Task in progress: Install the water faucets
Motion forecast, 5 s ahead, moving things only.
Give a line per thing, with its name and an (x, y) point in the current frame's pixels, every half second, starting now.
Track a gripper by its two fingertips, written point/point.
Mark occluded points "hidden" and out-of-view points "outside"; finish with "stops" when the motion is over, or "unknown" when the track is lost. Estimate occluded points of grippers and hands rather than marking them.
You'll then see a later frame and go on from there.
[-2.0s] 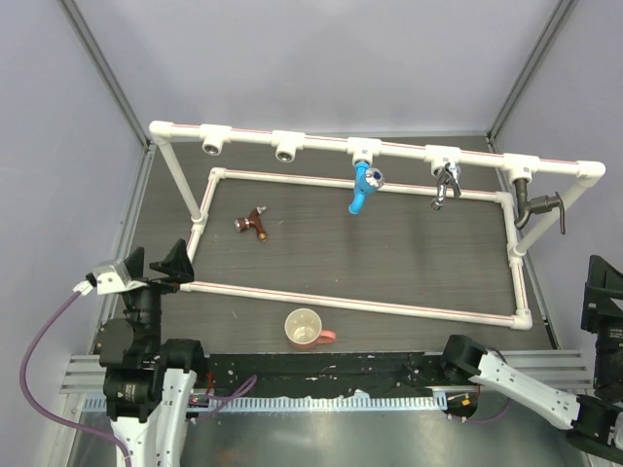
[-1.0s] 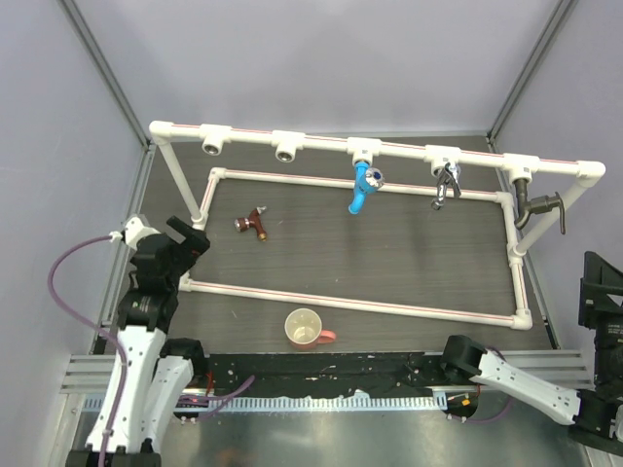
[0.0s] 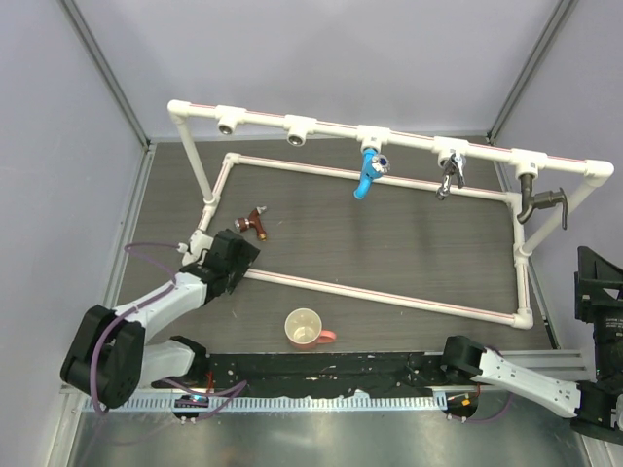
white pipe frame with faucets: (380, 207) (382, 202) (384, 199) (381, 199) (358, 196) (339, 192) stops
robot's left gripper: (237, 276)/(254, 251) (216, 259)/(225, 233) (204, 219)/(223, 195) (207, 234)/(227, 214) (186, 223)/(203, 201) (167, 218)/(185, 196) (193, 199)/(218, 178) (196, 210)/(225, 194) (192, 216)/(223, 201) stops
robot's right gripper: (580, 245)/(577, 269) (577, 244)/(575, 267) (573, 241)/(571, 264) (573, 241)/(571, 264) (569, 241)/(571, 264) (523, 238)/(552, 251) (483, 229)/(526, 232) (455, 229)/(492, 222) (437, 237)/(470, 220) (481, 216)/(517, 205) (521, 183)/(555, 175)

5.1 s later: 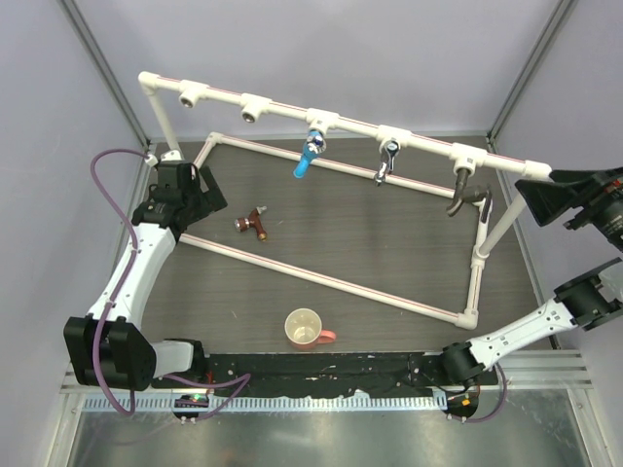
white pipe frame with faucets: (337, 193) (337, 193) (337, 193) (337, 193) (337, 193) (337, 193) (337, 193) (336, 192) (330, 186) (324, 179) (324, 179)
robot's left gripper: (188, 215)/(220, 200) (188, 215)/(219, 200) (188, 215)/(219, 200) (184, 212)/(215, 197) (184, 211)/(215, 196) (184, 210)/(216, 195) (184, 209)/(216, 194) (182, 207)/(214, 192) stops
robot's right gripper: (514, 182)/(547, 171) (502, 178)/(537, 162) (529, 184)/(584, 180) (568, 199)/outside outside outside (511, 246)/(565, 245) (455, 214)/(504, 214) (445, 193)/(491, 198) (456, 199)/(500, 209) (464, 204)/(502, 220)

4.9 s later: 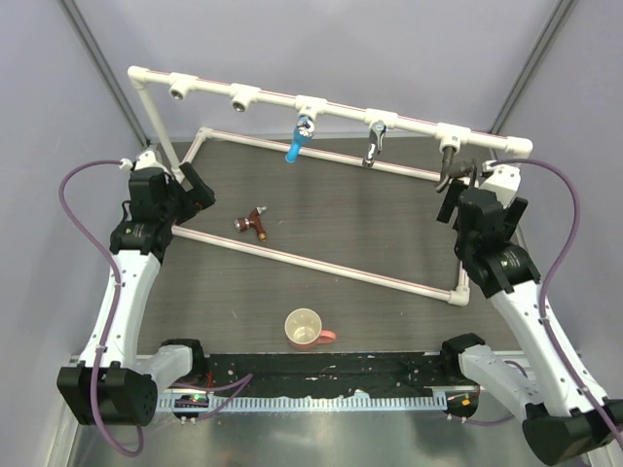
reddish-brown faucet: (252, 223) (252, 223) (252, 223) (252, 223) (252, 223) (252, 223) (252, 223) (252, 223) (262, 221) (267, 222) (276, 218)
robot's left gripper: (180, 208)/(210, 191) (179, 207)/(209, 190) (177, 207)/(207, 190) (180, 208)/(209, 191) (188, 211)/(217, 194) (215, 220)/(243, 205) (226, 223)/(250, 211) (235, 229)/(256, 219) (252, 230)/(270, 222) (262, 233)/(280, 226) (273, 232)/(275, 232)
robot's right gripper: (457, 203)/(498, 217) (493, 202)/(524, 227) (494, 186)/(528, 207) (505, 173)/(544, 188) (509, 168)/(544, 189) (504, 182)/(538, 208) (494, 192)/(531, 215) (487, 197)/(525, 218) (477, 200)/(515, 218) (464, 201)/(501, 215) (442, 206)/(479, 213)

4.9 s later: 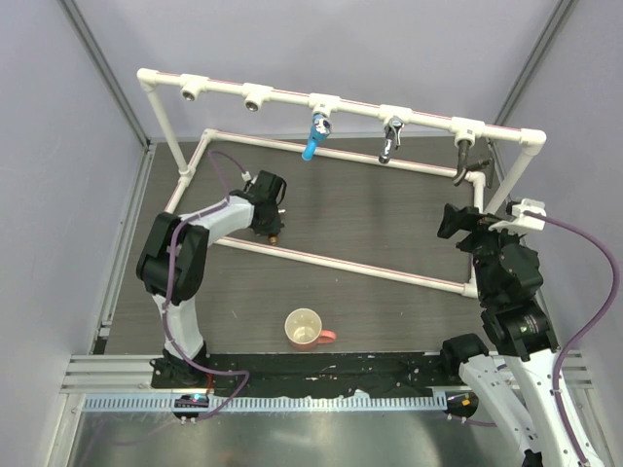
reddish-brown faucet: (270, 224) (299, 201) (325, 213) (345, 219) (357, 223) (359, 223) (367, 223) (364, 231) (364, 232) (358, 231) (351, 229)
robot's left gripper: (274, 232)/(275, 232) (296, 214)/(299, 215) (326, 232)/(329, 234) (345, 231)/(347, 234) (357, 238)/(359, 241) (358, 234)/(360, 237) (322, 210)/(354, 228) (314, 204)/(339, 190) (342, 228)/(366, 210) (353, 238)/(378, 220) (362, 238)/(374, 230)
robot's right gripper: (448, 204)/(485, 213) (414, 216)/(446, 213) (389, 229)/(413, 219) (374, 235)/(393, 222) (363, 234)/(376, 221) (364, 228)/(369, 223) (371, 226)/(378, 221) (362, 236)/(369, 230) (363, 235)/(371, 229) (360, 242)/(368, 235) (361, 241)/(368, 234)

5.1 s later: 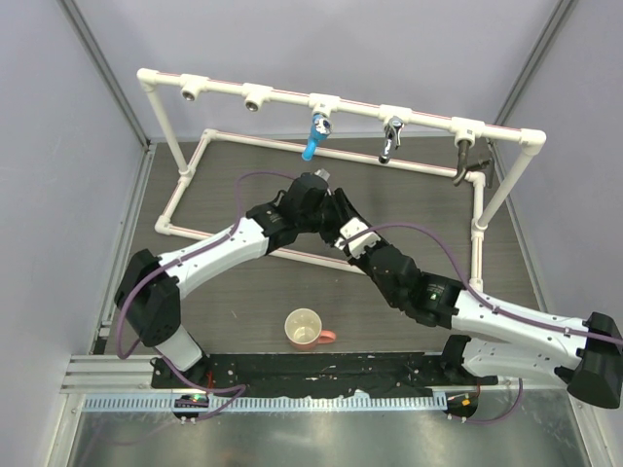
white pipe frame with faucets: (336, 176) (336, 176) (336, 176) (336, 176) (336, 176) (336, 176) (336, 176) (336, 176) (336, 176) (346, 186) (350, 194)
reddish-brown faucet: (350, 229) (354, 225) (311, 217) (229, 207) (213, 209) (205, 210) (205, 211) (206, 213) (207, 213) (207, 213) (201, 214)
robot's left gripper: (362, 237)/(372, 230) (358, 230)/(358, 229) (309, 219)/(310, 218) (229, 211)/(230, 210) (204, 216)/(205, 216) (205, 219)/(207, 219) (206, 220)/(208, 220) (206, 222)/(208, 222) (208, 222)/(209, 222) (208, 222)/(209, 222) (203, 223)/(204, 223)
robot's right gripper: (361, 240)/(368, 234) (357, 245)/(365, 237) (336, 257)/(360, 235) (325, 263)/(342, 250) (309, 260)/(315, 254) (332, 260)/(332, 260) (324, 279)/(334, 267) (300, 259)/(309, 244) (305, 262)/(309, 254) (316, 274)/(320, 265) (312, 282)/(320, 267)

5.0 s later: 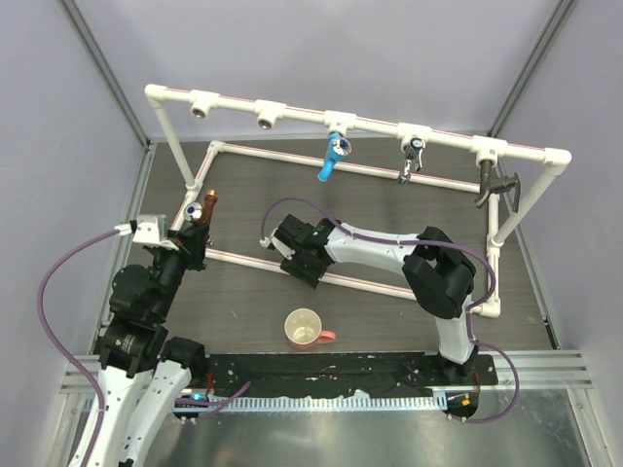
reddish-brown faucet: (202, 214) (173, 216) (168, 216) (172, 214) (205, 210) (232, 181) (246, 159) (246, 144) stops
robot's left gripper: (203, 223)/(204, 223) (173, 225)/(175, 225) (170, 226)/(171, 226) (177, 225)/(178, 225) (198, 222)/(200, 222) (231, 191)/(233, 192) (243, 164)/(244, 165) (241, 150)/(242, 150) (243, 152)/(244, 153) stops
robot's right gripper: (312, 282)/(321, 267) (271, 248)/(284, 223) (245, 198)/(262, 163) (305, 114)/(336, 87) (406, 92)/(447, 80) (432, 116)/(470, 106) (430, 125)/(466, 113) stops

